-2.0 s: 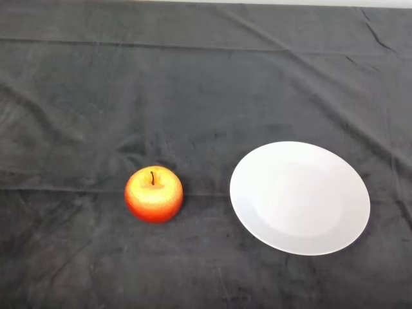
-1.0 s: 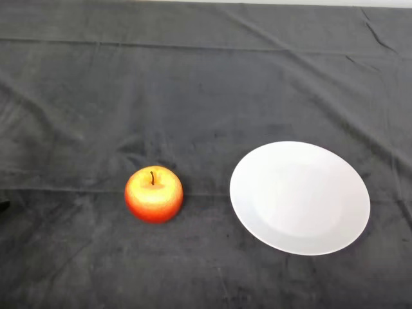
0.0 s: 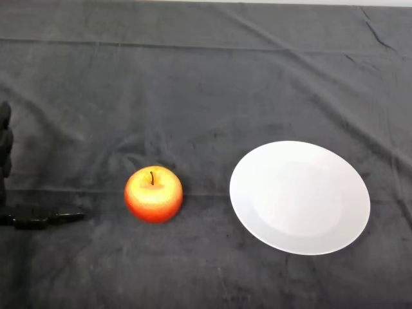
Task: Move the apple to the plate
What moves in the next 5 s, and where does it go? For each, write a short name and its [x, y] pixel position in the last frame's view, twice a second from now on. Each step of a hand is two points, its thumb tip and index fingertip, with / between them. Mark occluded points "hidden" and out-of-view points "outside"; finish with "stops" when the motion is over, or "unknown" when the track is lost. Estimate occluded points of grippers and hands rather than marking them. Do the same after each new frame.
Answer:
red and yellow apple: [154, 194] [154, 194] [154, 194] [154, 194] [169, 199] [182, 198] [181, 173] [203, 154] [236, 162] [257, 178] [275, 192]
black robot hand: [83, 216]/[5, 102] [118, 228]/[58, 111] [142, 230]/[97, 107] [170, 250]/[144, 119] [182, 252]/[184, 153] [190, 234]/[205, 168] [187, 210]/[204, 142] [208, 192]/[229, 125] [231, 200]/[265, 136] [248, 214]/[290, 156] [261, 225]/[310, 176]

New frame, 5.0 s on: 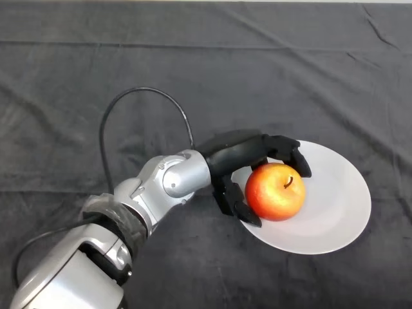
red and yellow apple: [275, 192] [280, 180] [288, 160] [274, 164] [289, 169] [283, 162] [285, 160] [295, 164] [286, 160] [293, 164] [286, 160]
black robot hand: [261, 225]/[310, 176] [261, 223]/[321, 140] [245, 209]/[301, 117] [199, 199]/[252, 89] [164, 207]/[192, 91] [133, 194]/[121, 73] [89, 189]/[34, 72] [50, 178]/[0, 70] [12, 172]/[0, 70] outside outside

